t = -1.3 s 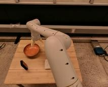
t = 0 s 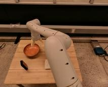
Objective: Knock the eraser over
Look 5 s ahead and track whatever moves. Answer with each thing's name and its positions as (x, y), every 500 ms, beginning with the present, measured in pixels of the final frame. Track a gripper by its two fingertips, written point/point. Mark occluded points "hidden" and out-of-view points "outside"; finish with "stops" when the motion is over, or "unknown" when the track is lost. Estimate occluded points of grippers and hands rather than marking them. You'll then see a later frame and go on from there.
black eraser: (24, 65) (24, 65) (24, 65) (24, 65) (24, 65) (24, 65) (24, 65) (24, 65) (25, 65) (30, 65) (34, 64)
robot's right gripper: (42, 44)/(32, 48) (42, 44)/(32, 48) (42, 44)/(32, 48) (41, 44)/(31, 48) (34, 47)/(23, 53) (27, 52)/(15, 62) (24, 57)/(12, 68) (25, 59)/(14, 69) (29, 59)/(19, 68) (37, 59)/(26, 65) (41, 57)/(30, 62)

